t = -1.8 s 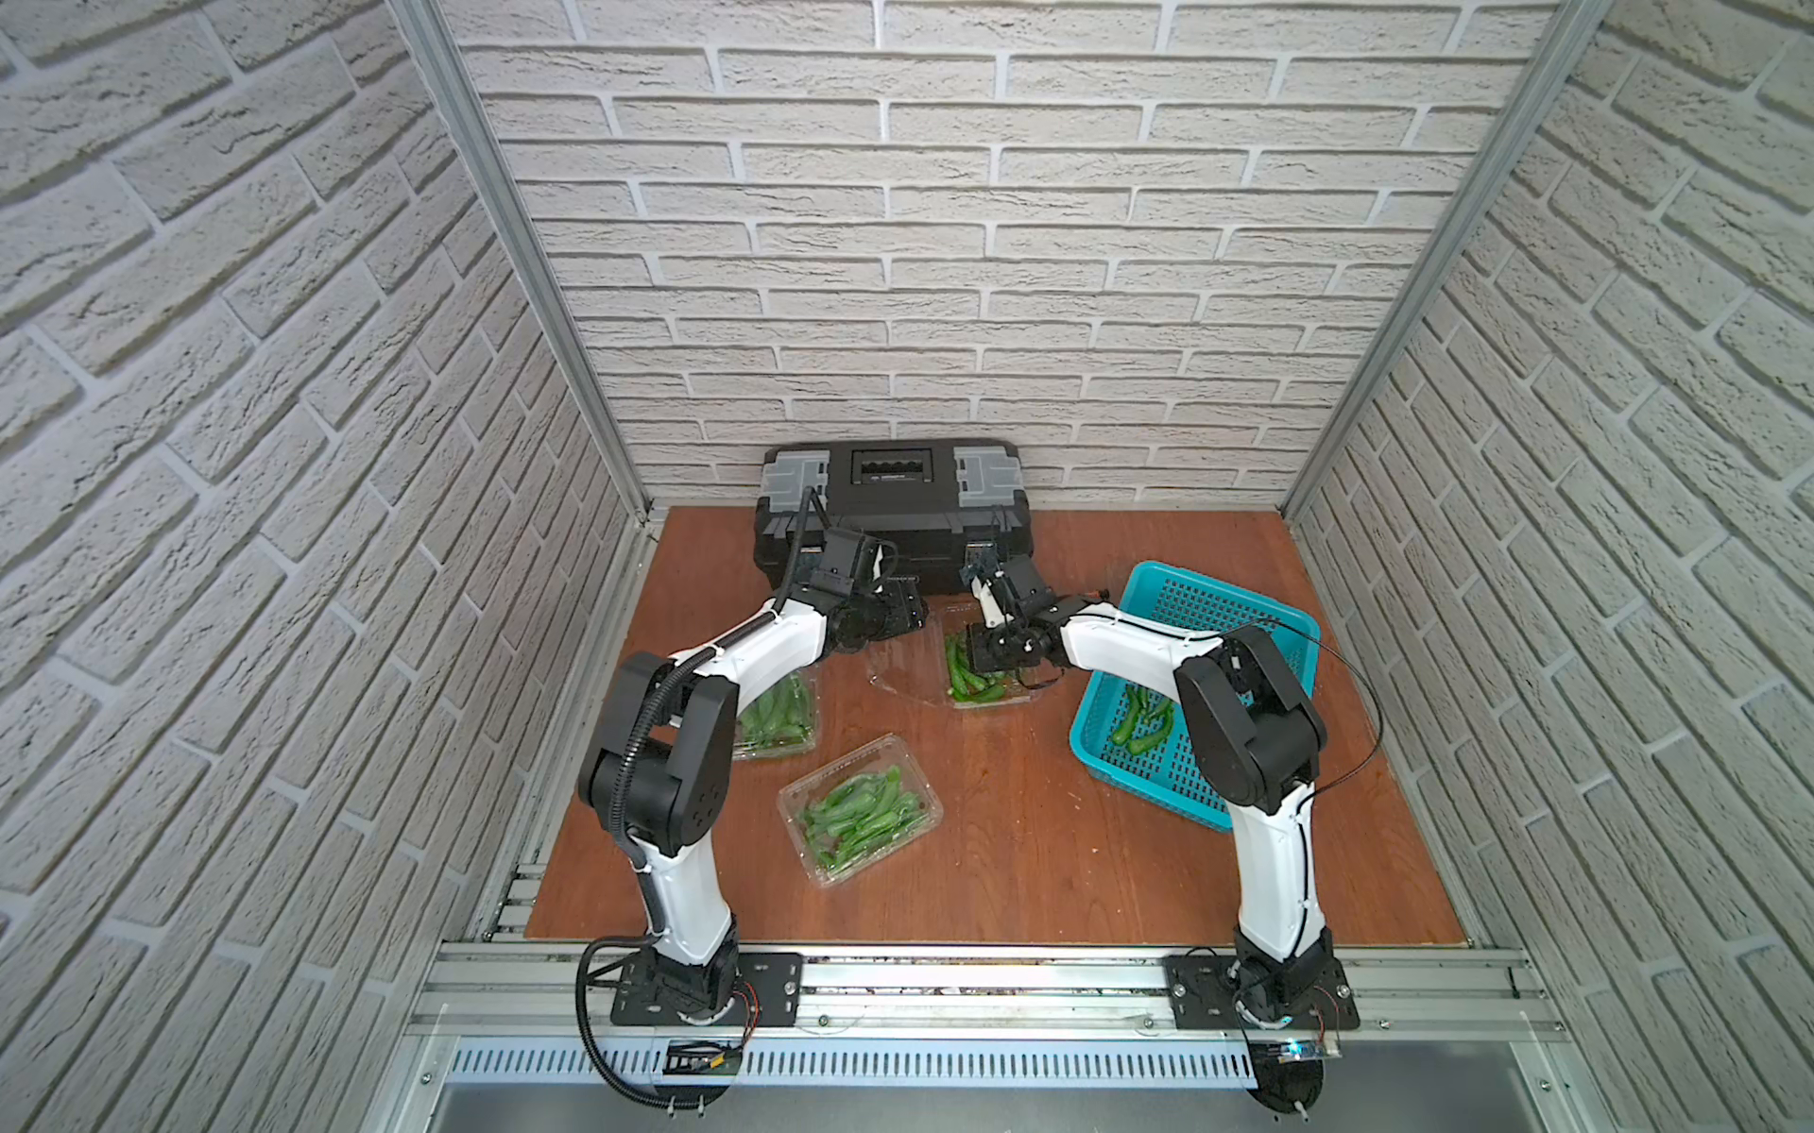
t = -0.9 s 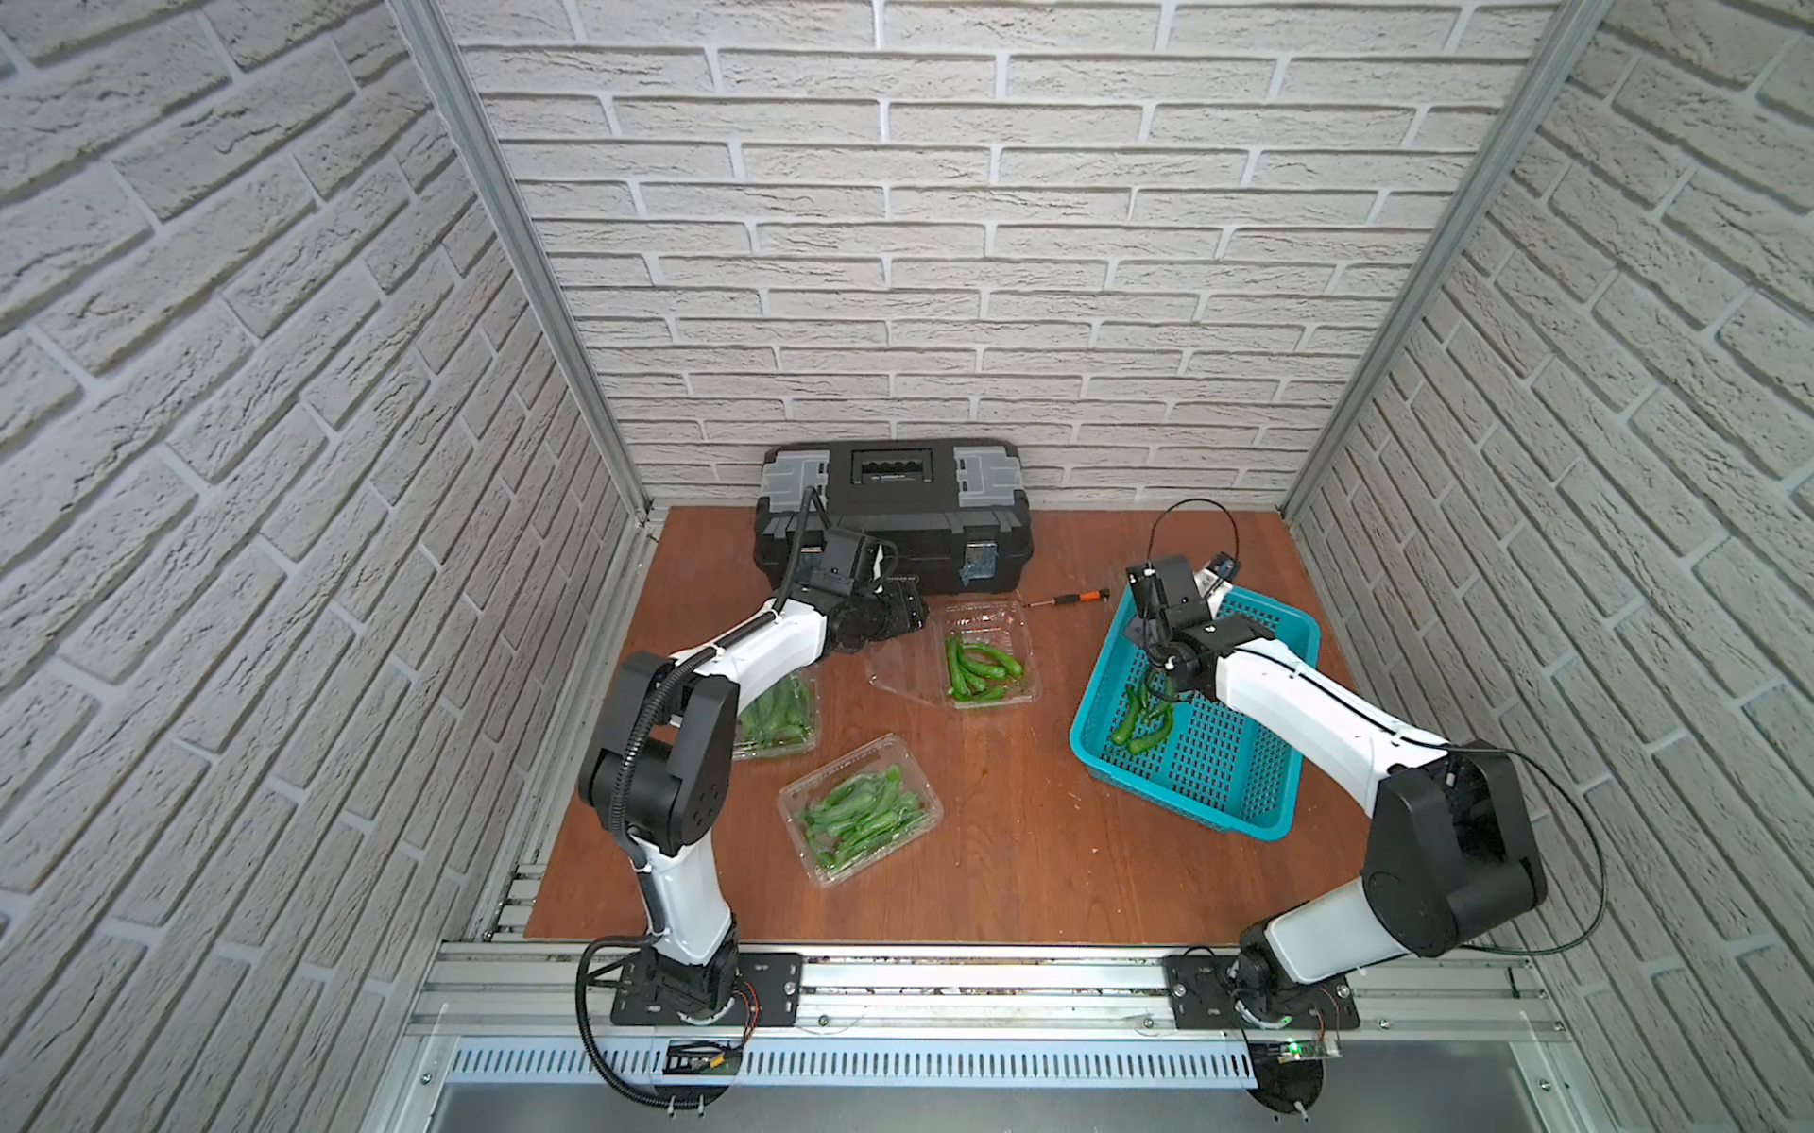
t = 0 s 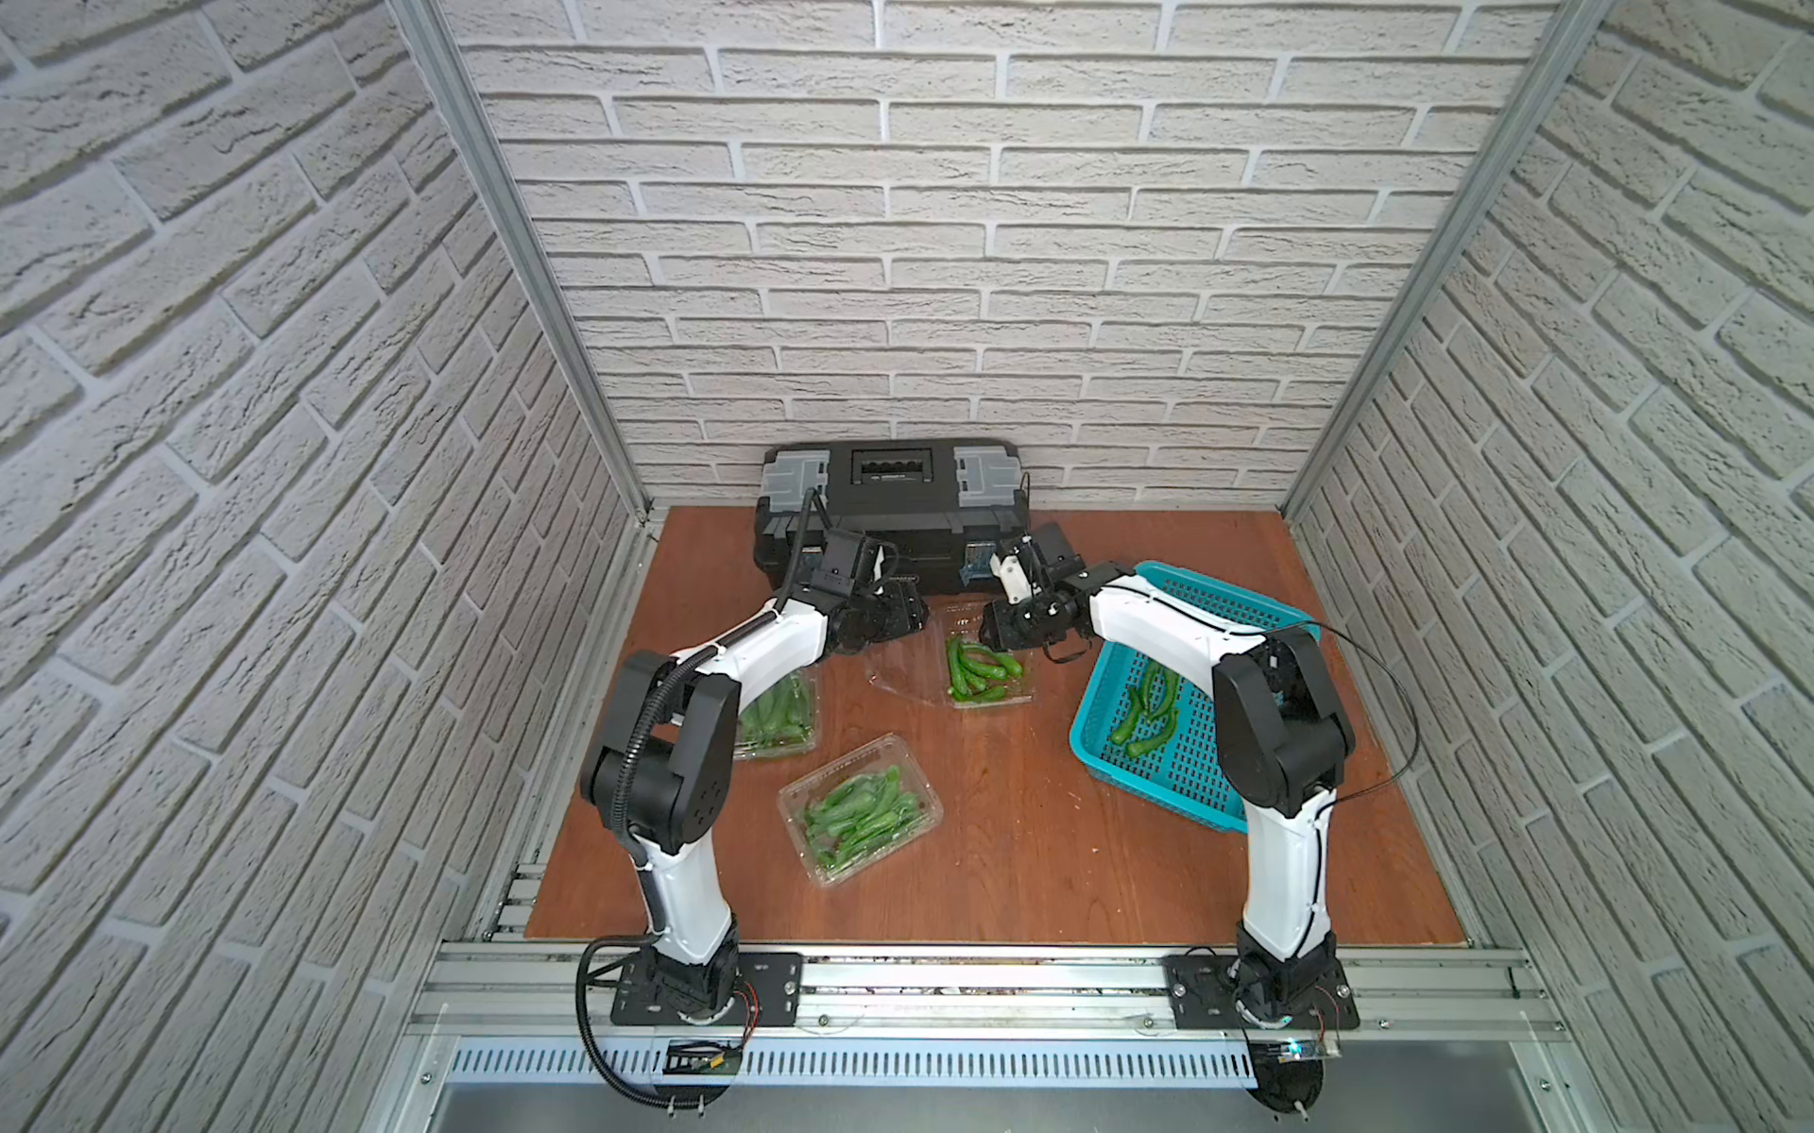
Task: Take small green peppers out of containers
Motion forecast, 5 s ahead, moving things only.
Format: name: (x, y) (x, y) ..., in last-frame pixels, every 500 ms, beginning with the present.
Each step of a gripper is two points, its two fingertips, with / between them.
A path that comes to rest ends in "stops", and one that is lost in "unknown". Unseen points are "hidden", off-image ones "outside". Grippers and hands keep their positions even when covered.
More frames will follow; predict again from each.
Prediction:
small green pepper: (1001, 668) (1001, 668) (995, 668) (995, 660) (1006, 615) (1112, 670) (1217, 725) hidden hidden hidden (1239, 736)
small green pepper: (981, 671) (981, 671) (981, 671) (981, 671) (986, 671) (986, 671) (986, 671) (986, 671) (983, 668) (984, 649) (1039, 626)
right gripper: (984, 637)/(1001, 649) (975, 657)/(995, 666) (978, 660)/(995, 666) (986, 663)/(1001, 668) (998, 626)/(1012, 634) (1024, 622)/(1040, 632) (1049, 618)/(1069, 629) (979, 651)/(999, 659) (973, 671)/(991, 677) (980, 659)/(991, 666) (1039, 640)/(1050, 648)

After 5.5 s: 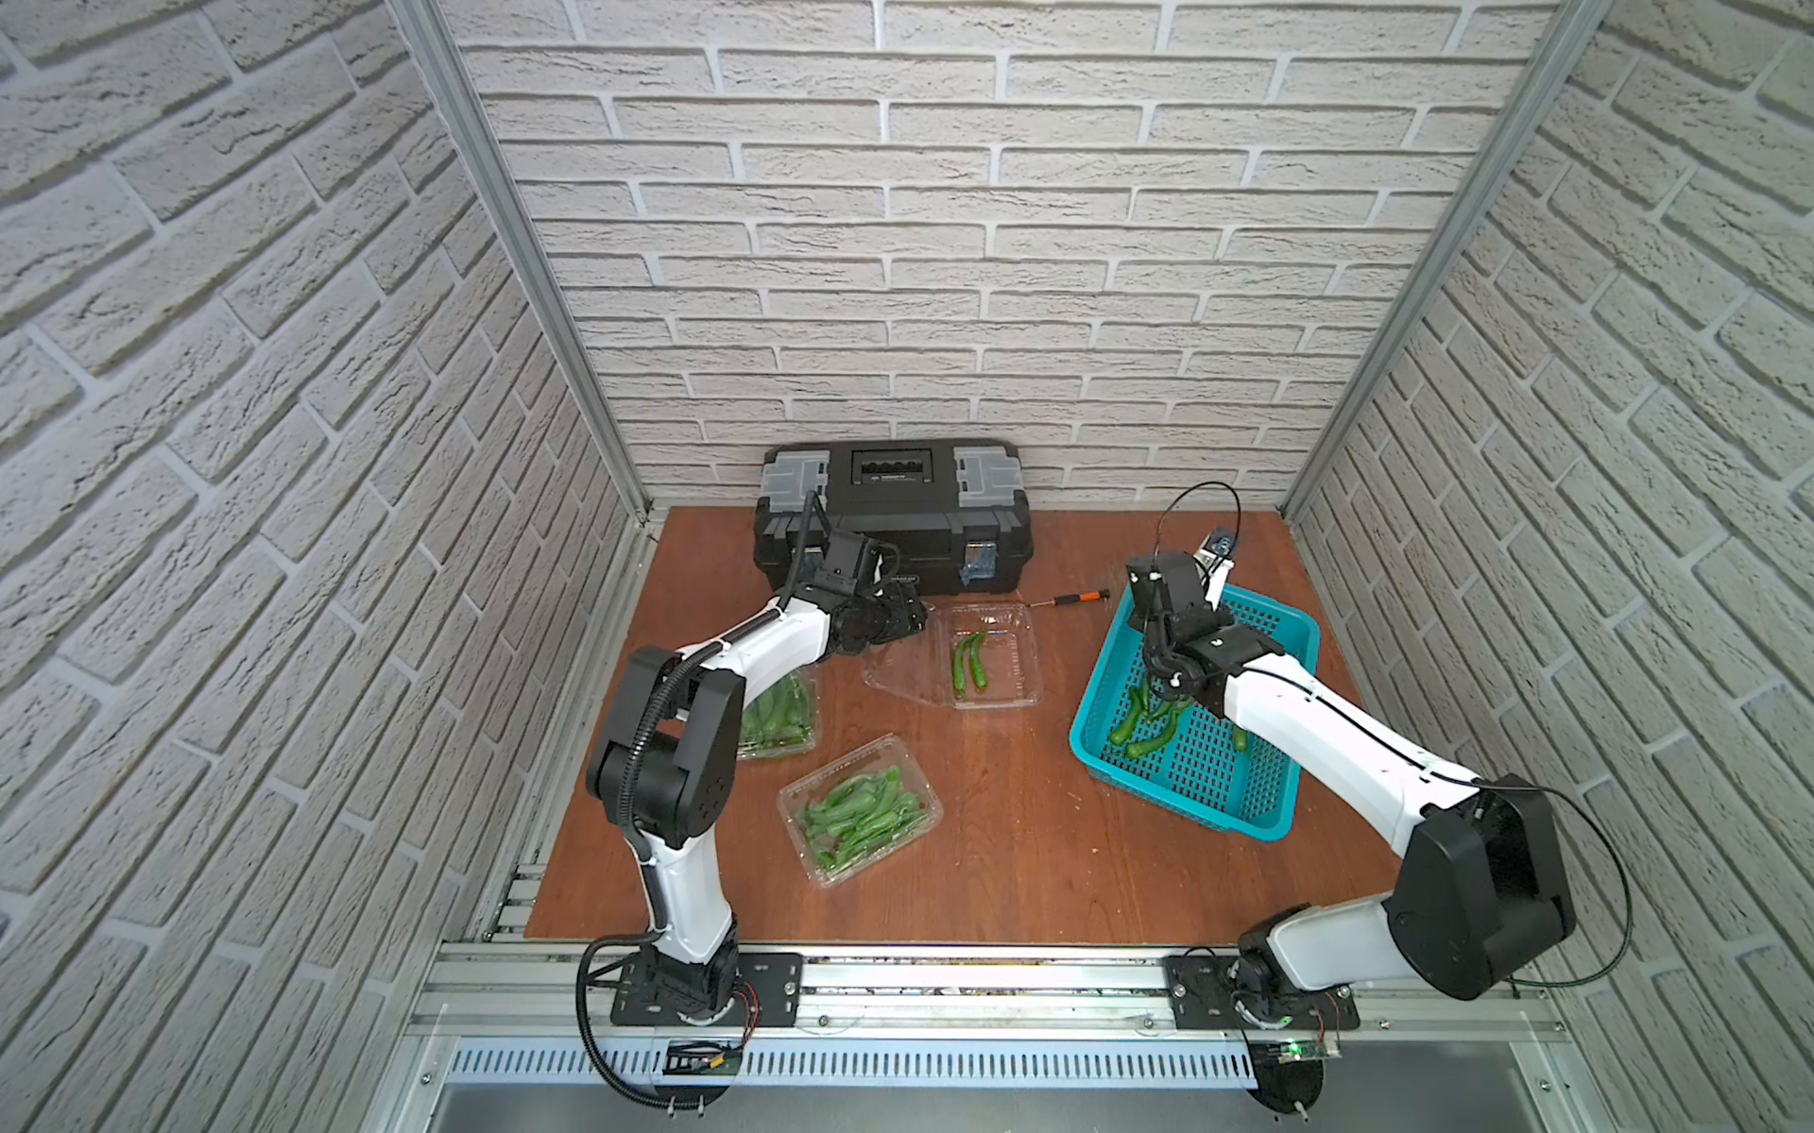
clear clamshell container: (952, 657) (952, 657) (952, 657) (952, 657) (952, 657) (952, 657) (964, 657) (964, 657) (980, 662) (997, 663) (1006, 662)
small green pepper: (978, 663) (978, 663) (978, 663) (976, 665) hidden (1190, 702) (1210, 722) hidden hidden hidden (1205, 722)
small green pepper: (958, 668) (958, 668) (958, 668) (958, 668) (958, 668) (961, 668) (969, 671) (975, 677) (1001, 675) (1016, 676) (1024, 676)
right gripper: (1151, 683)/(1168, 688) (1048, 651)/(1067, 658) (973, 654)/(993, 661) (968, 673)/(983, 679) (1051, 628)/(1062, 635) (1179, 700)/(1199, 705) (1131, 626)/(1148, 637) (961, 663)/(981, 674) (963, 665)/(981, 674) (986, 659)/(1005, 666) (1007, 659)/(1025, 665)

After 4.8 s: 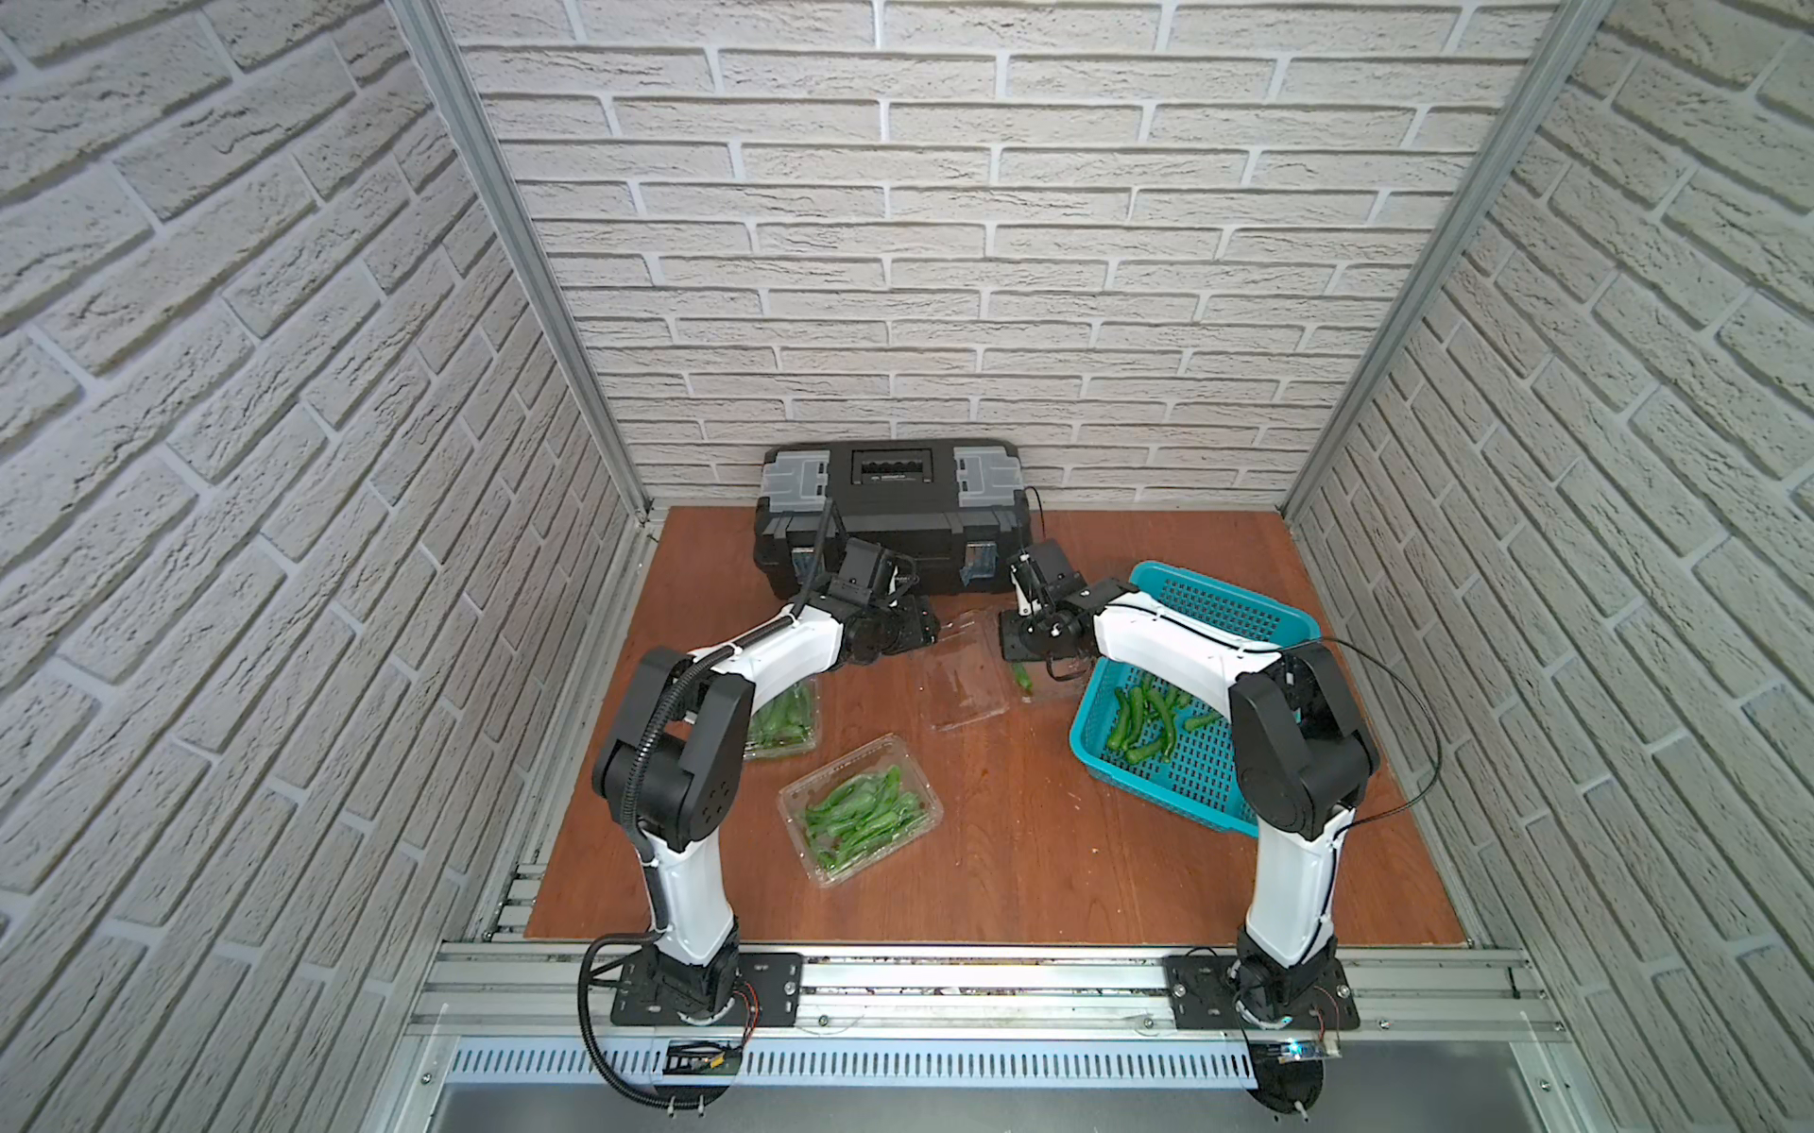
black toolbox: (893, 516) (893, 516) (893, 516) (893, 516) (893, 516) (893, 516) (893, 516) (893, 516) (884, 516) (848, 513) (848, 513)
teal plastic basket: (1196, 697) (1196, 697) (1198, 698) (1199, 700) (1199, 700) (1199, 700) (1199, 700) (1225, 712) (1239, 715) stops
clear clamshell container: (1006, 663) (1006, 661) (1006, 660) (1007, 659) (1008, 657) (1000, 659) (1002, 652) (1042, 633) (1062, 626) stops
small green pepper: (1151, 688) (1151, 688) (1152, 690) (1154, 691) (1154, 691) (1154, 691) (1154, 691) (1176, 697) (1186, 701) (1188, 702) hidden
small green pepper: (1148, 717) (1148, 717) (1149, 718) (1151, 719) (1151, 719) (1151, 719) (1151, 719) (1173, 725) (1183, 728) (1185, 728) hidden
small green pepper: (1023, 677) (1025, 675) hidden hidden (1166, 700) (1171, 703) (1173, 705) (1193, 713) hidden hidden hidden
left gripper: (938, 623)/(933, 637) (930, 637)/(926, 654) (927, 644)/(924, 660) (930, 644)/(926, 658) (918, 642)/(911, 657) (829, 650)/(816, 669) (756, 664)/(739, 690) (745, 672)/(729, 699) stops
right gripper: (1003, 654)/(1023, 660) (1011, 666)/(1027, 672) (1022, 663)/(1035, 668) (1059, 646)/(1073, 653) (1109, 630)/(1128, 641) (1055, 634)/(1071, 644) (1031, 628)/(1045, 636) (1073, 593)/(1087, 602) (1054, 549)/(1065, 562) (981, 516)/(989, 535) (921, 628)/(936, 644)

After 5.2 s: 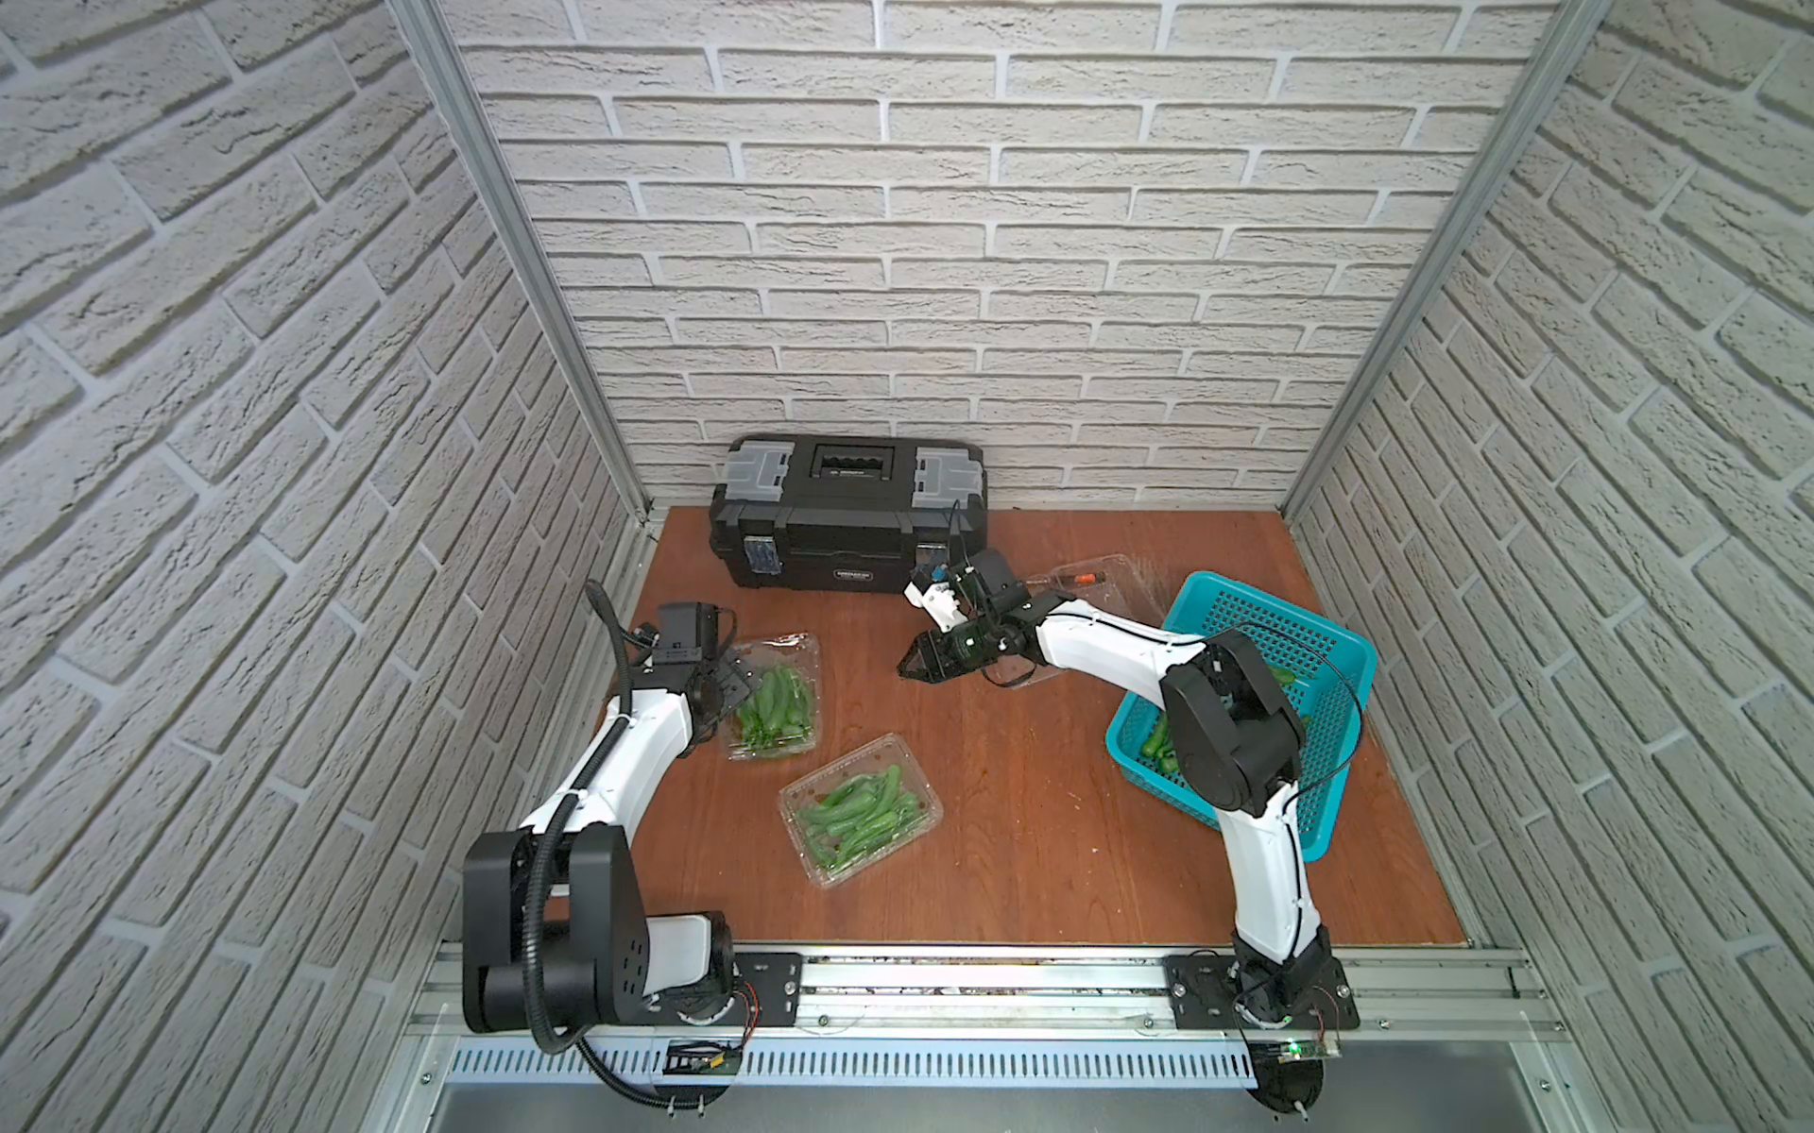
clear clamshell container: (774, 700) (825, 680) (876, 668) stops
small green pepper: (774, 708) (822, 694) (876, 677) stops
left gripper: (751, 680)/(734, 705) (833, 654)/(816, 677) (887, 632)/(870, 651) (894, 629)/(877, 649) (898, 627)/(881, 649) (911, 624)/(894, 647) (945, 629)/(928, 654) stops
right gripper: (901, 666)/(918, 680) (916, 677)/(933, 691) (918, 668)/(933, 683) (914, 664)/(928, 676) (921, 661)/(933, 672) (939, 656)/(950, 667) (950, 656)/(961, 668) (950, 663)/(964, 675) stops

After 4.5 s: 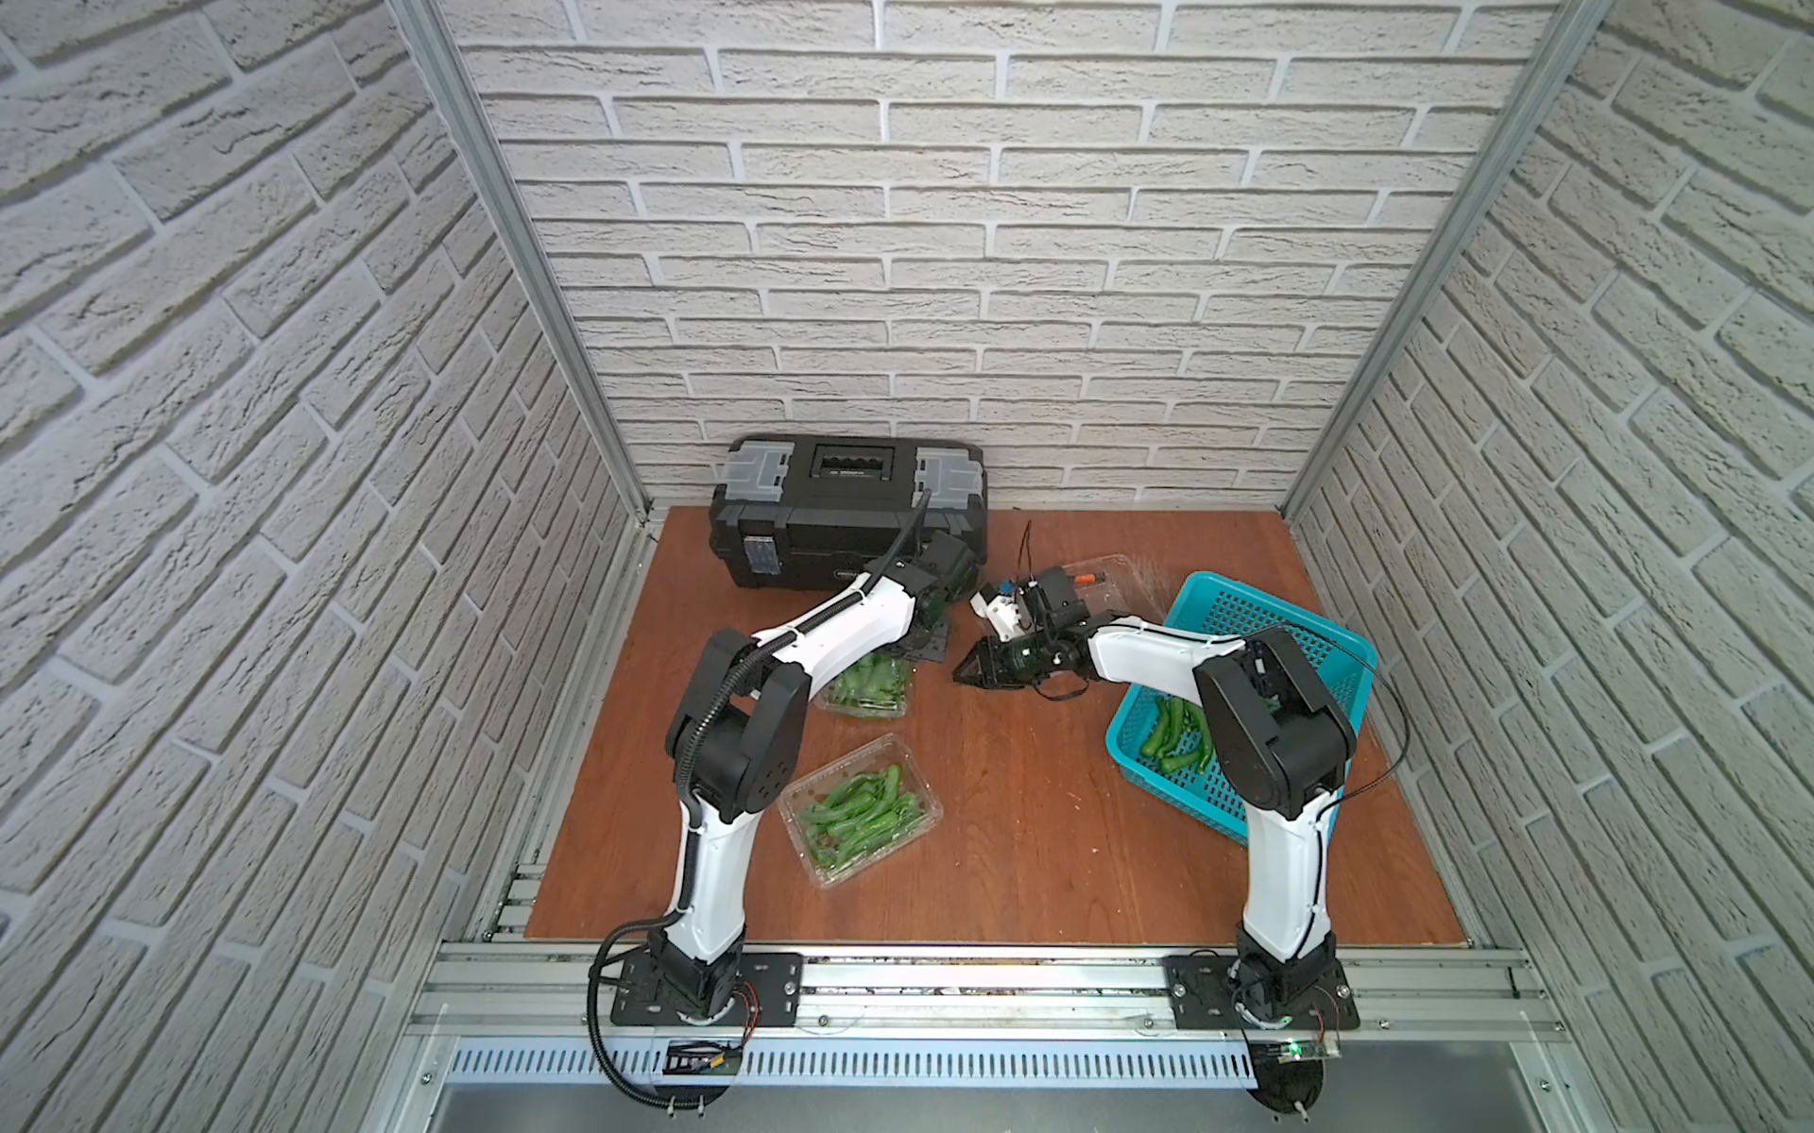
small green pepper: (870, 677) (879, 674) (887, 677) (890, 680) (894, 680) (897, 678) (902, 676) (909, 674) (916, 674) stops
left gripper: (944, 640)/(921, 660) (947, 640)/(924, 657) (949, 637)/(927, 654) (947, 640)/(924, 657) (949, 638)/(926, 657) (943, 637)/(920, 655) (928, 617)/(913, 639) (910, 590)/(904, 617) (882, 592)/(875, 615) (853, 594)/(845, 613) (863, 611)/(850, 628)
right gripper: (952, 674)/(966, 683) (952, 674)/(966, 683) (949, 674)/(964, 683) (949, 668)/(964, 677) (948, 660)/(962, 671) (943, 659)/(958, 670) (945, 658)/(959, 669) (950, 652)/(965, 664) (955, 639)/(970, 654) (959, 626)/(976, 644) (942, 637)/(962, 656)

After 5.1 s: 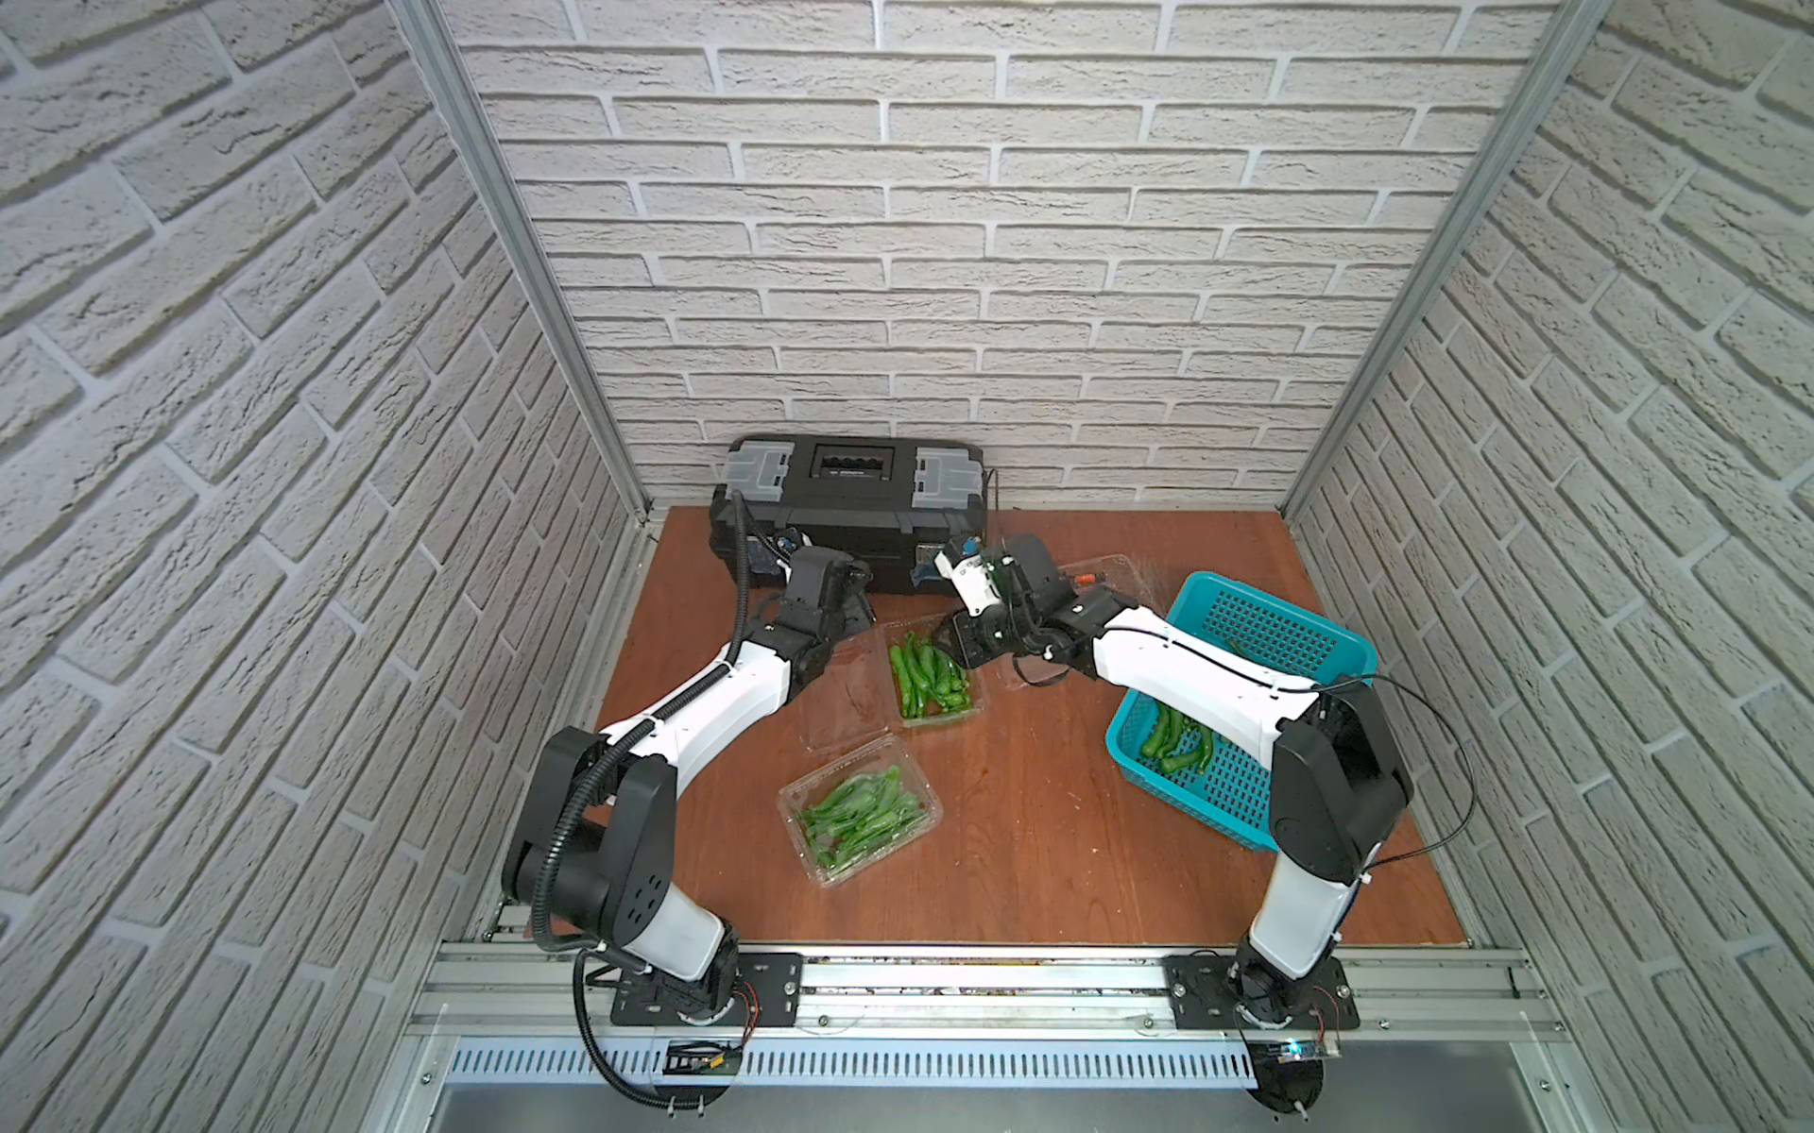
teal plastic basket: (1242, 714) (1242, 714) (1242, 714) (1242, 714) (1242, 714) (1242, 714) (1242, 714) (1226, 708) (1181, 689) (1145, 671) (1145, 671)
clear clamshell container: (1071, 620) (1071, 620) (1071, 620) (1071, 620) (1071, 620) (1071, 620) (1071, 620) (1061, 617) (1036, 603) (1032, 581) (1032, 581)
small green pepper: hidden hidden hidden hidden hidden (1188, 702) hidden (1173, 697) (1129, 679) (1100, 666) (1100, 666)
small green pepper: hidden hidden hidden hidden (1281, 753) hidden hidden (1265, 748) (1218, 730) (1179, 714) (1179, 714)
small green pepper: (1185, 728) hidden hidden hidden hidden (1185, 728) (1185, 728) (1169, 721) (1123, 701) (1091, 683) (1091, 683)
small green pepper: hidden hidden hidden hidden hidden hidden hidden (1227, 731) (1190, 712) (1154, 694) (1154, 694)
small green pepper: (1207, 725) hidden hidden hidden hidden (1207, 725) (1207, 725) (1192, 718) (1148, 698) (1117, 680) (1117, 680)
small green pepper: (927, 674) (927, 674) (927, 674) (927, 674) (938, 650) (973, 577) hidden (1193, 704) (1184, 690) (1145, 674) (1145, 674)
orange-handled screwdriver: (1066, 581) (1066, 581) (1066, 581) (1066, 581) (1066, 581) hidden hidden (1062, 577) (1045, 563) (1005, 533) (1001, 521)
left gripper: (867, 615)/(853, 632) (870, 607)/(855, 628) (878, 610)/(861, 633) (883, 615)/(868, 635) (889, 619)/(874, 638) (895, 623)/(878, 640) (907, 618)/(890, 637) (913, 619)/(897, 637) (918, 619)/(900, 638) (930, 629)/(907, 642) (944, 643)/(918, 651)
right gripper: (938, 640)/(958, 660) (895, 679)/(917, 698) (902, 682)/(923, 698) (914, 681)/(931, 694) (933, 661)/(947, 672) (970, 604)/(981, 616) (1095, 634)/(1108, 644) (1165, 684)/(1181, 692) (1114, 651)/(1131, 662) (1086, 636)/(1103, 648) (1108, 629)/(1128, 643)

